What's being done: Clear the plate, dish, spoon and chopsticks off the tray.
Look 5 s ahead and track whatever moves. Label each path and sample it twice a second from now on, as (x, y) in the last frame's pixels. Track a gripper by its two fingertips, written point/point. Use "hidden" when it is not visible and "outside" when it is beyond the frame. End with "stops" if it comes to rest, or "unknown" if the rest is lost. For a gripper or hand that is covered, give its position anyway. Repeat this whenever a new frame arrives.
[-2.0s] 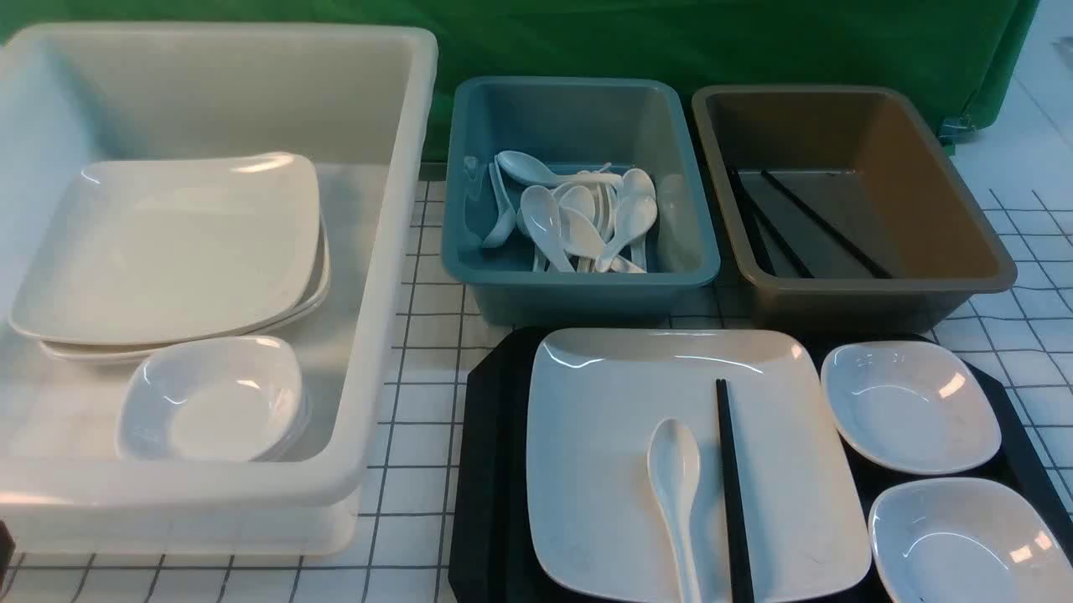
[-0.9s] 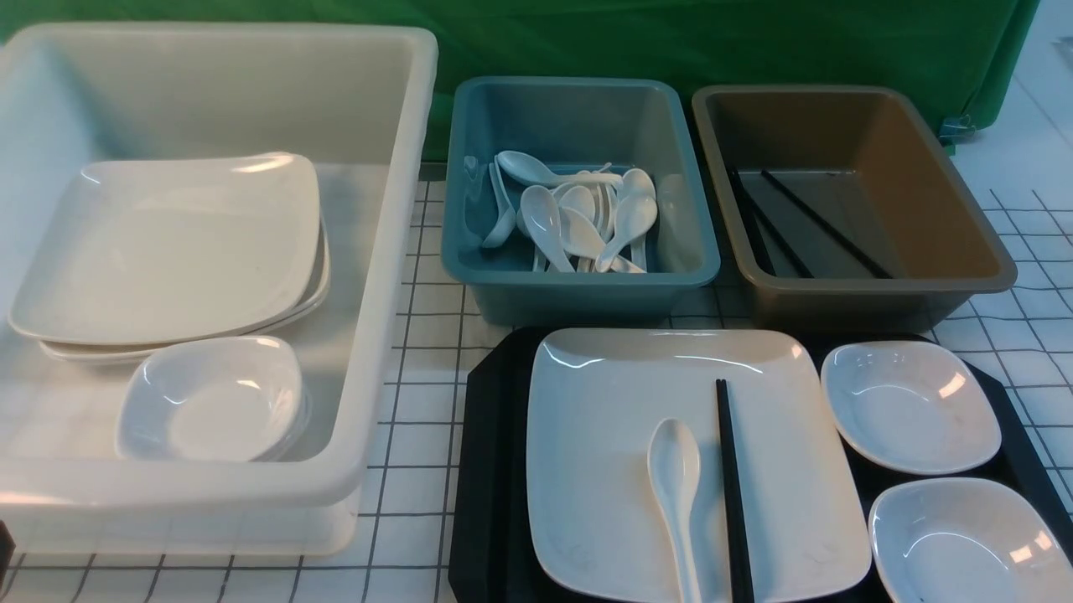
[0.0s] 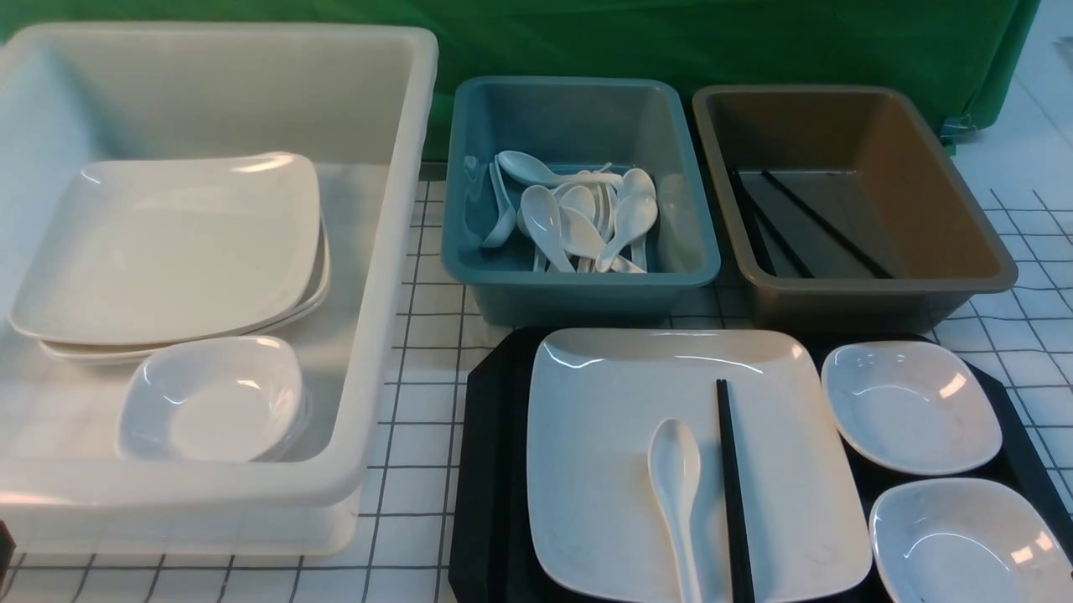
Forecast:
black chopsticks: (734, 497) (734, 497) (734, 497) (734, 497) (777, 389) (831, 253) (885, 118) (816, 157) (814, 195) (811, 226) (811, 226)
robot's right gripper: outside outside outside/(862, 601) (721, 534)/(777, 528) (733, 577)/(759, 573) (817, 543)/(842, 536) (888, 126)/(912, 128) (810, 193)/(840, 195) (945, 207)/(951, 207) (960, 473)/(965, 472) (681, 597)/(742, 576)

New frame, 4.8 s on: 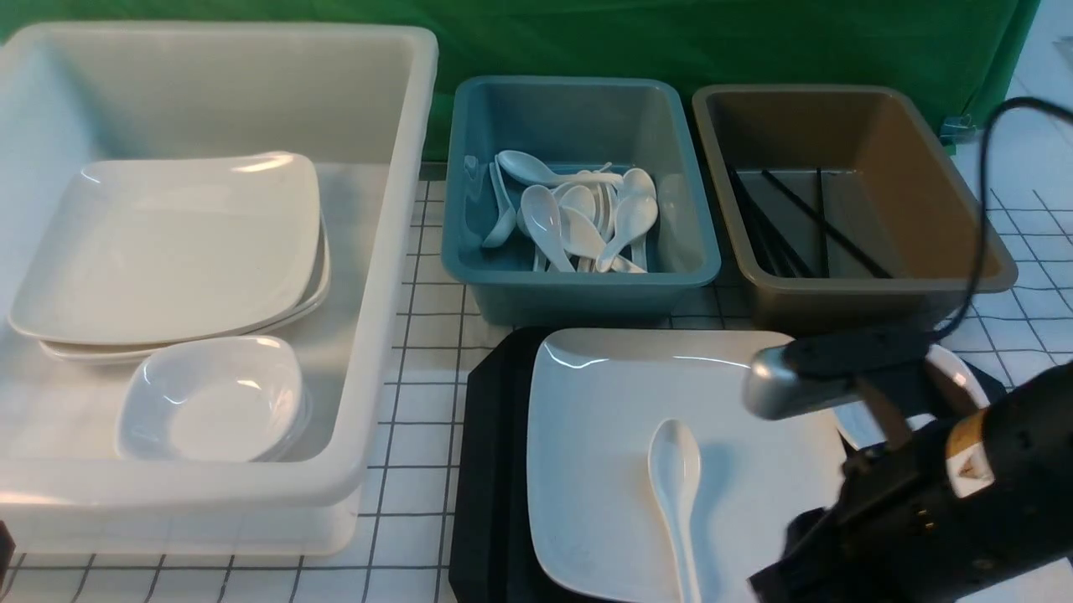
white soup spoon: (677, 499) (677, 499) (649, 496) (607, 408) (620, 126) (588, 180) (578, 209) stops
robot's left gripper: outside outside outside outside outside outside outside outside outside outside (318, 295)/(321, 293)
robot's right gripper: (778, 601)/(814, 587) (635, 585)/(695, 571) (626, 588)/(683, 575) (657, 557)/(670, 553) (640, 164)/(653, 164) (594, 181)/(641, 181) (820, 99)/(825, 97) outside outside outside outside

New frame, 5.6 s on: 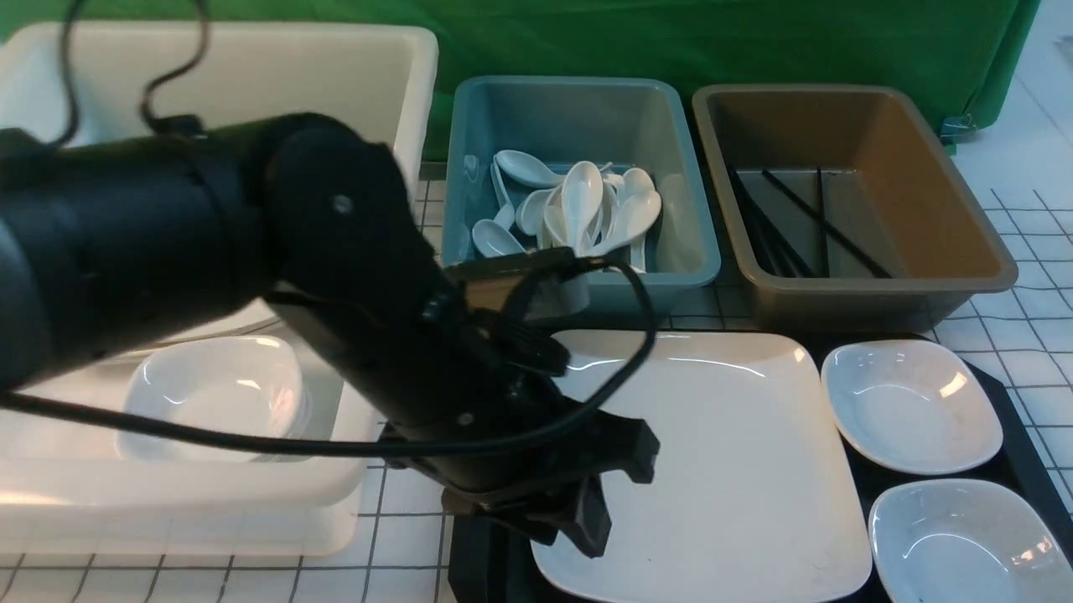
large white square plate: (692, 466) (689, 462) (686, 458) (691, 456) (726, 462) (741, 482) (696, 454) (676, 456) (662, 449) stops
small white dish: (972, 549) (972, 549) (972, 549) (977, 556) (999, 581) (1006, 595) (998, 595) (998, 595) (998, 595) (998, 595) hidden
small white dish: (910, 407) (910, 407) (910, 407) (905, 405) (929, 392) (947, 462) (934, 466) stops
robot's left gripper: (558, 525)/(596, 528) (532, 511)/(588, 523) (534, 549)/(588, 560) (544, 536)/(598, 543) (573, 532)/(595, 531) (572, 505)/(579, 505) (539, 431)/(543, 431) (535, 387)/(537, 386) (525, 371)/(528, 371) (517, 388)/(520, 388) (522, 393)/(525, 392)

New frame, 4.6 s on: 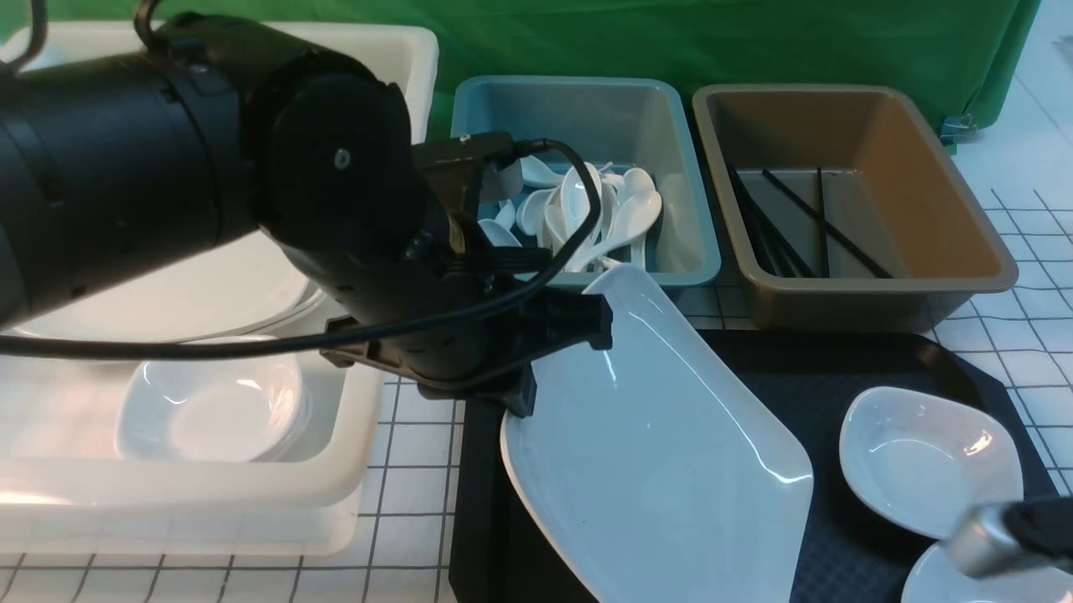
large white square plate: (657, 452) (664, 456) (669, 450) (676, 438) (680, 430) (645, 381) (510, 264) (231, 134) (93, 146) (133, 199) (160, 223)
robot's left gripper: (518, 390)/(521, 390) (526, 395)/(529, 395) (528, 414)/(530, 414) (551, 440)/(560, 440) (573, 450)/(579, 450) (568, 392)/(572, 392) (343, 160)/(347, 158) outside outside (3, 209)/(5, 207) (8, 267)/(43, 240)

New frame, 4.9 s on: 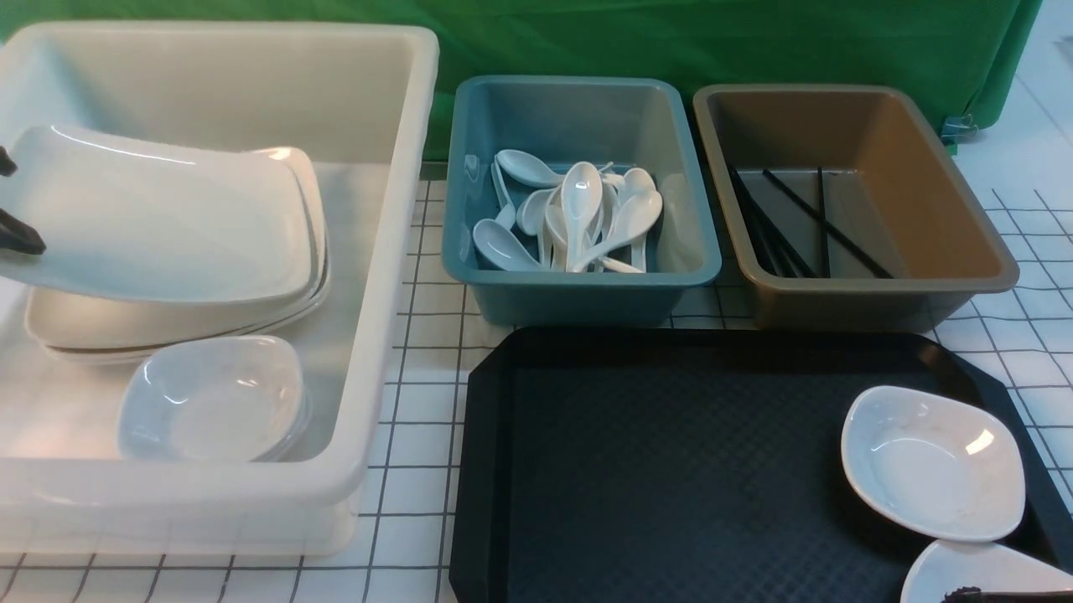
large white square plate: (154, 218) (184, 245) stops
small white dish: (998, 595) (998, 595) (998, 595) hidden hidden hidden (867, 524) (492, 324) (152, 317) (200, 382) (206, 395)
robot's left gripper: (17, 254)/(38, 236) outside/(46, 264) (68, 212)/(69, 212) (288, 259)/(288, 259) (292, 264)/(292, 264) (292, 264)/(292, 264) (261, 259)/(262, 259) outside outside outside outside
robot's right gripper: outside outside outside outside outside outside outside (456, 333)/(464, 318) (162, 358)/(165, 344) (183, 376)/(185, 338) (266, 303)/(271, 274)

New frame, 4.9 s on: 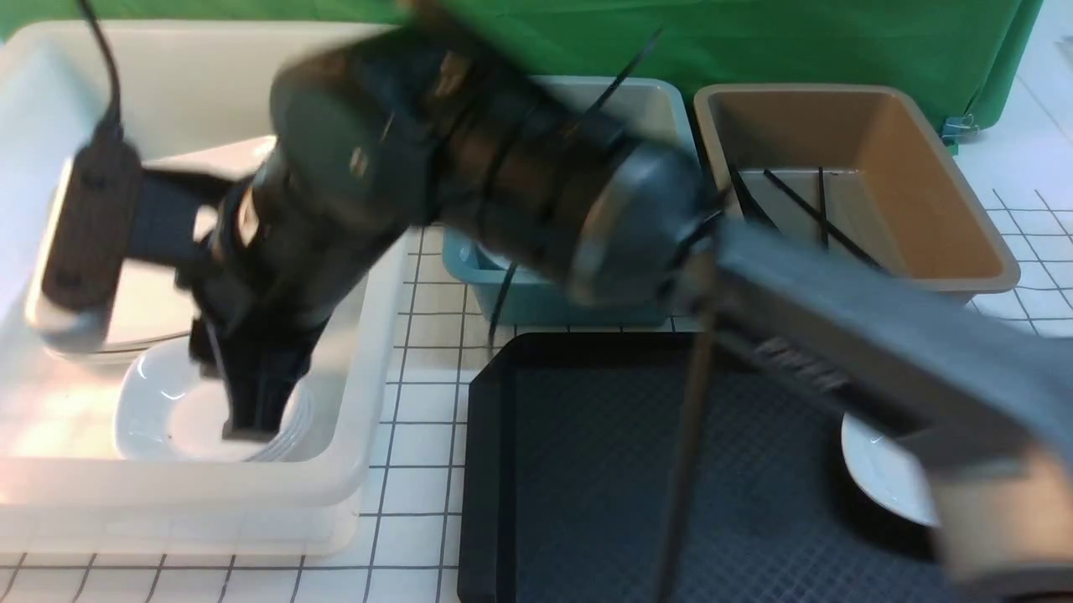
small white dish: (931, 454) (931, 454) (931, 454) (931, 454) (934, 451) (867, 424) (456, 348) (151, 318) (196, 330) (209, 353) (201, 381)
robot's left gripper: outside outside outside outside (206, 150)/(208, 149) (207, 165)/(208, 164) (76, 60)/(77, 59) outside stops
robot's right gripper: (218, 370)/(225, 324) outside (948, 485)/(964, 468) (920, 564)/(952, 500) (913, 525)/(927, 495) (871, 451)/(877, 442) (361, 323)/(368, 308) (151, 374)/(154, 362) (205, 382)/(208, 371) (198, 395)/(210, 357) (177, 434)/(197, 376)

